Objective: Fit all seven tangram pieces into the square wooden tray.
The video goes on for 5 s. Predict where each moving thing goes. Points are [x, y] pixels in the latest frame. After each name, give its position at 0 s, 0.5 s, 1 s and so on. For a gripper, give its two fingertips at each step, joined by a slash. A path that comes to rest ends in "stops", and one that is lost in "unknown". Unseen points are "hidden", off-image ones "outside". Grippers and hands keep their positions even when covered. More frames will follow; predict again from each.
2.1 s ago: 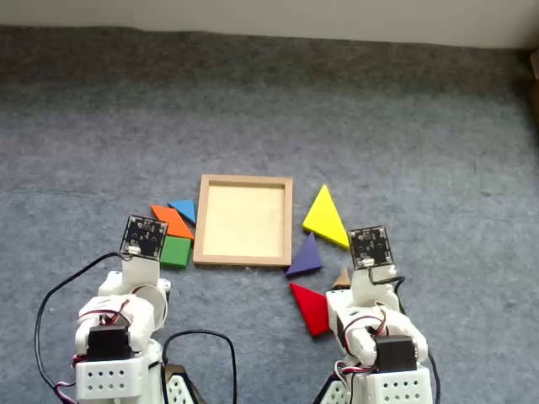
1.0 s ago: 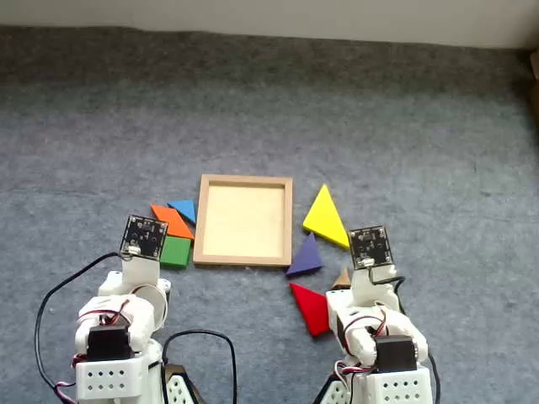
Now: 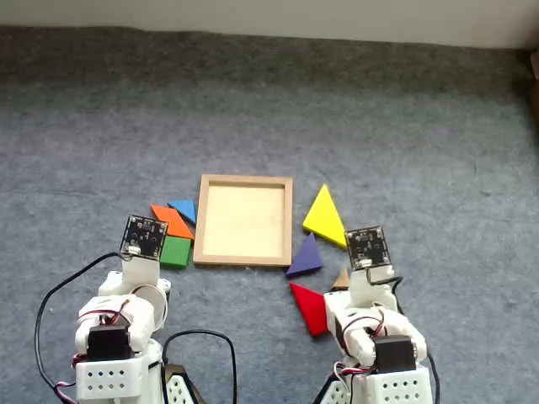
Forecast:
right gripper: [356, 284]/[365, 284] [404, 271]/[412, 272] [402, 246]/[411, 245] [365, 222]/[376, 219] [323, 218]/[339, 213] [305, 229]/[339, 216] [301, 237]/[341, 220] [301, 239]/[341, 221] [302, 241]/[341, 221] [303, 240]/[340, 220] [306, 233]/[339, 214]

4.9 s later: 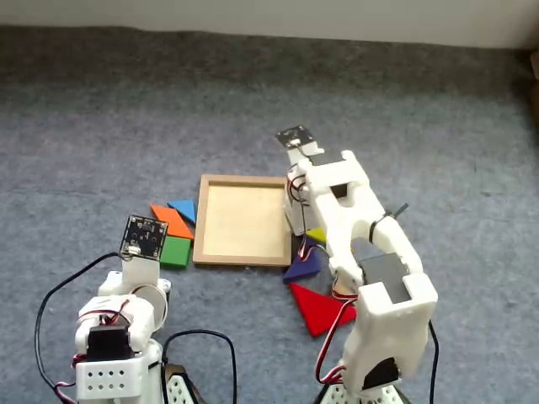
large yellow triangle: [328, 224] [321, 212] [299, 207] [279, 216] [278, 221] [277, 222] [279, 222] stops
square wooden tray: [244, 221] [244, 221] [244, 221] [245, 221] [255, 223] stops
right gripper: [306, 236]/[339, 216] [298, 221]/[330, 205] [276, 212]/[310, 200] [254, 216]/[292, 209] [252, 221]/[291, 215] [248, 222]/[286, 209] [252, 225]/[285, 210] [258, 228]/[285, 213] [251, 230]/[277, 214] [235, 229]/[264, 213] [225, 233]/[255, 216]

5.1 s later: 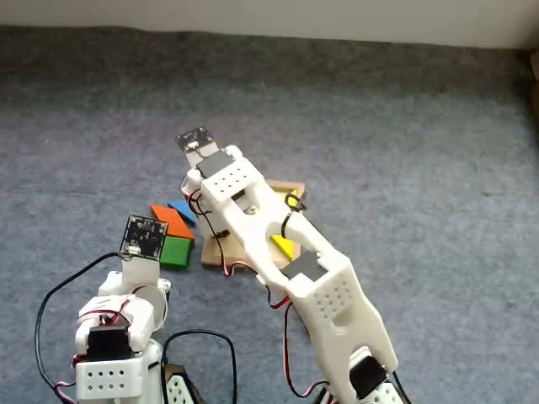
large red triangle: [321, 312] [321, 312] [321, 312] [321, 312] [321, 312] hidden hidden [347, 299] hidden hidden hidden
small brown triangle: hidden [344, 288] hidden hidden hidden hidden [342, 275] hidden hidden hidden hidden
right gripper: [224, 236]/[254, 217] [244, 223]/[274, 208] [280, 257]/[309, 242] [306, 303]/[333, 283] [321, 331]/[344, 303] [321, 341]/[339, 307] [325, 332]/[344, 299] [335, 315]/[360, 286] [340, 312]/[367, 284] [340, 318]/[367, 290] [340, 324]/[367, 296]

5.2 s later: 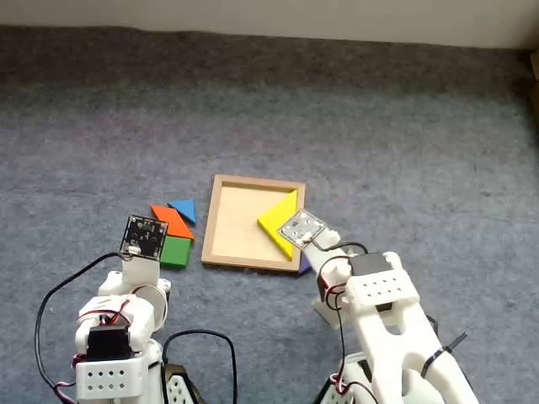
right gripper: [340, 327]/[367, 298] [344, 329]/[369, 298] [349, 328]/[375, 299] [355, 328]/[381, 299] [355, 326]/[381, 298] [351, 323]/[379, 296] [349, 322]/[376, 295] [349, 327]/[376, 299] [350, 332]/[376, 303] [351, 333]/[378, 304] [355, 324]/[383, 300]

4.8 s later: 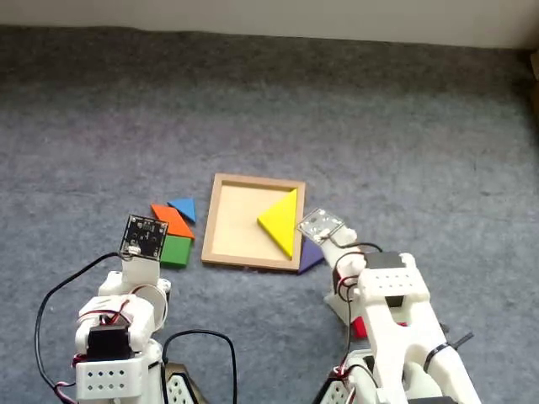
large red triangle: [372, 316] [377, 323] [383, 329] hidden [397, 326] [414, 325] [414, 319] [414, 314] [411, 304] [400, 277] [399, 257]
right gripper: [354, 324]/[381, 299] [356, 325]/[386, 301] [360, 340]/[389, 315] [360, 344]/[390, 317] [376, 330]/[405, 306] [421, 325]/[448, 304] [416, 329]/[444, 309] [410, 333]/[440, 313] [403, 334]/[434, 316] [393, 304]/[427, 290] [385, 264]/[421, 252]

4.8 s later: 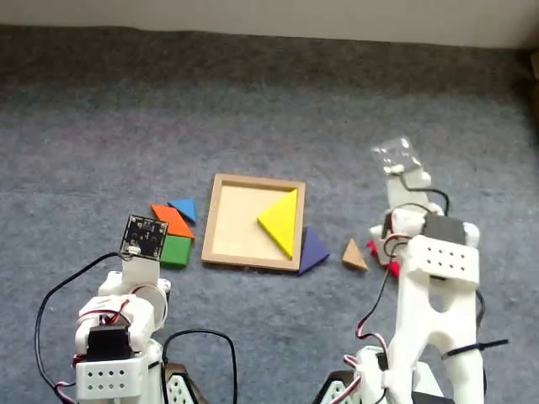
large red triangle: [398, 259] [399, 254] [399, 253] [398, 252] [398, 251] [398, 251] [397, 250] [395, 245] [376, 239] [339, 235] [301, 231]
right gripper: [390, 269]/[425, 257] [378, 256]/[414, 246] [374, 251]/[412, 244] [370, 247]/[409, 242] [367, 244]/[408, 241] [367, 244]/[408, 241] [368, 246]/[408, 242] [368, 241]/[405, 235] [349, 236]/[386, 231] [312, 231]/[349, 226] [275, 226]/[311, 222]

